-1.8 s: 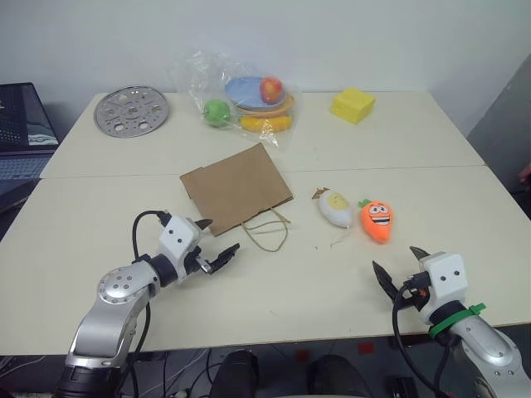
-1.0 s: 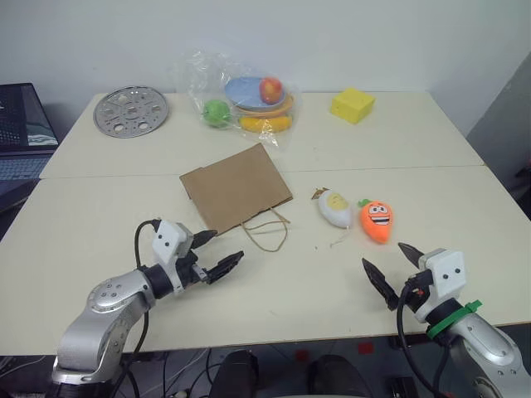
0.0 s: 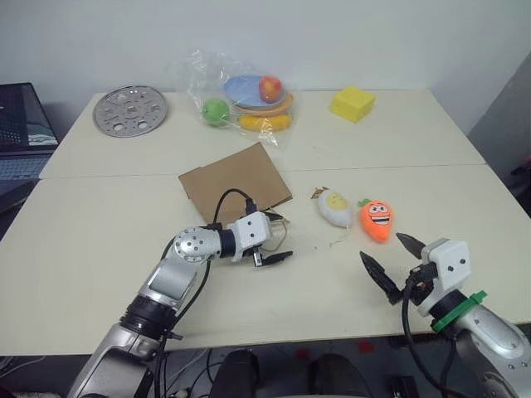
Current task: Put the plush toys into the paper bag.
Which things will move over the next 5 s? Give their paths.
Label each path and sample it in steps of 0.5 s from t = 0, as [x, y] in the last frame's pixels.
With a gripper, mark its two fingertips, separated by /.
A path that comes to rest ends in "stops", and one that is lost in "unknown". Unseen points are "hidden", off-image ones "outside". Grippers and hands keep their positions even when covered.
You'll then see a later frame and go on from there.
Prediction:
brown paper bag: [237, 188] [237, 188] [239, 187] [240, 185] [241, 188] [241, 193] [239, 186] [237, 182] [238, 177] stops
orange carrot plush toy: [377, 221] [377, 221] [375, 219] [373, 217] [372, 216] [372, 216] [372, 216] [372, 216] [371, 215] stops
left gripper: [284, 217]/[293, 253] [279, 216]/[280, 219] [277, 196]/[278, 199] [275, 175]/[276, 179] [267, 152]/[268, 156] [248, 121]/[250, 125] [228, 90]/[230, 95] [234, 102]/[236, 105] [247, 121]/[249, 124] [251, 122]/[253, 125] [252, 123]/[253, 127]
right gripper: [359, 251]/[396, 233] [357, 246]/[394, 230] [324, 227]/[349, 215] [290, 207]/[303, 200] [269, 202]/[275, 197] [266, 215]/[273, 208] [267, 215]/[274, 208] [268, 212]/[276, 205] [285, 196]/[305, 184] [312, 206]/[335, 194] [323, 211]/[349, 198]

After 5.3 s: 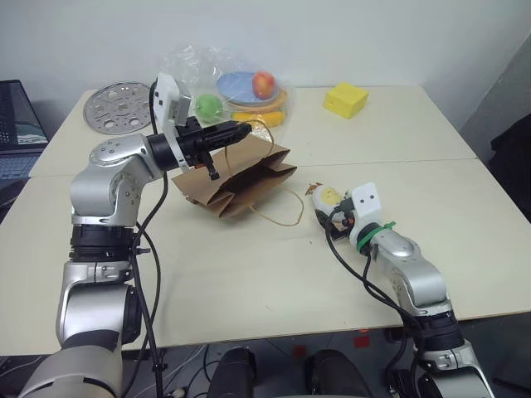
brown paper bag: [235, 177] [235, 178] [236, 179] [237, 180] [239, 185] [238, 187] stops
white and yellow plush toy: [330, 204] [328, 187] [326, 166] [285, 187] [256, 189] [249, 190] [248, 190] [245, 194] stops
left gripper: [251, 125]/[251, 129] [251, 129]/[252, 132] [252, 130]/[254, 133] [259, 129]/[260, 133] [273, 133]/[274, 138] [268, 129]/[269, 134] [256, 121]/[258, 125] [259, 126]/[261, 130] [258, 131]/[258, 135] stops
right gripper: [315, 210]/[342, 196] [318, 194]/[338, 183] [325, 174]/[335, 167] [289, 197]/[297, 187] [256, 197]/[265, 185] [247, 197]/[267, 181] [251, 198]/[276, 178] [309, 196]/[338, 178] [385, 231]/[417, 229] [383, 233]/[414, 229] [367, 216]/[396, 212]

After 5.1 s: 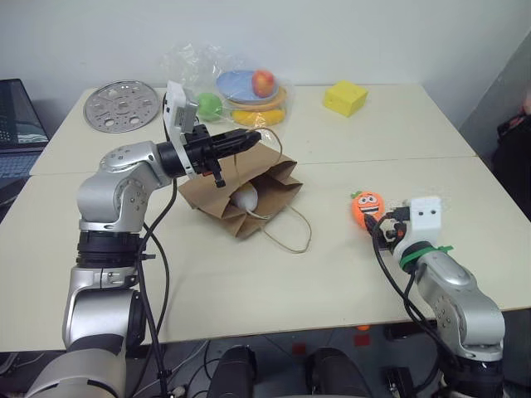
brown paper bag: [241, 189] [241, 189] [241, 189] [242, 188] [240, 186] [238, 185] [240, 185] [239, 186] [239, 186] [244, 178] [251, 177]
white and yellow plush toy: [244, 197] [244, 197] [244, 197] [248, 195] [248, 194] [249, 193] [251, 194] [252, 195] [251, 195] [258, 188] hidden
orange carrot plush toy: [368, 211] [368, 211] [352, 203] [296, 191] [271, 182] [262, 177] [267, 180] [269, 182] [268, 182] [275, 176] hidden
left gripper: [261, 133]/[261, 137] [261, 134]/[262, 137] [263, 133]/[264, 136] [271, 129]/[273, 133] [277, 131]/[278, 135] [281, 135]/[282, 139] [279, 135]/[280, 139] [278, 136]/[280, 139] [279, 136]/[280, 139] [276, 135]/[278, 139] [283, 123]/[285, 126]
right gripper: [364, 213]/[392, 208] [361, 218]/[382, 212] [353, 214]/[368, 208] [301, 202]/[313, 195] [273, 190]/[285, 181] [265, 186]/[278, 173] [277, 204]/[297, 186] [289, 245]/[310, 219] [292, 245]/[304, 228] [303, 215]/[307, 210] [293, 187]/[296, 183]

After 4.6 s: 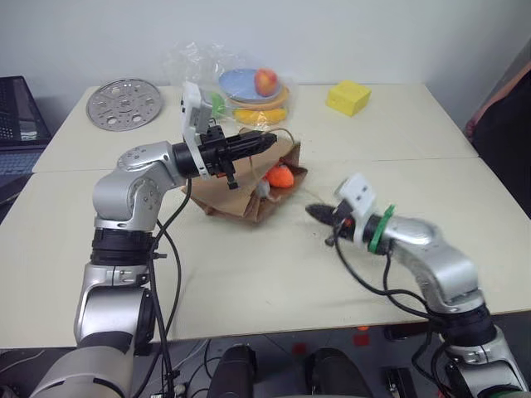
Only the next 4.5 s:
brown paper bag: [246, 177] [252, 177] [259, 178] [265, 187] [258, 187] [261, 186] [266, 184] [270, 184] [301, 177] [328, 191]
left gripper: [275, 135]/[277, 138] [285, 119]/[287, 123] [294, 104]/[296, 108] [301, 94]/[303, 98] [276, 115]/[280, 121] [257, 135]/[270, 149] [240, 154]/[263, 178] [238, 171]/[253, 184] [263, 163]/[270, 168] [287, 167]/[293, 180]
right gripper: [306, 209]/[309, 206] [290, 182]/[293, 178] [274, 155]/[277, 150] [261, 133]/[264, 127] [252, 167]/[264, 148] [272, 183]/[286, 154] [300, 195]/[313, 157] [313, 198]/[327, 157] [357, 184]/[374, 147] [392, 188]/[410, 156]

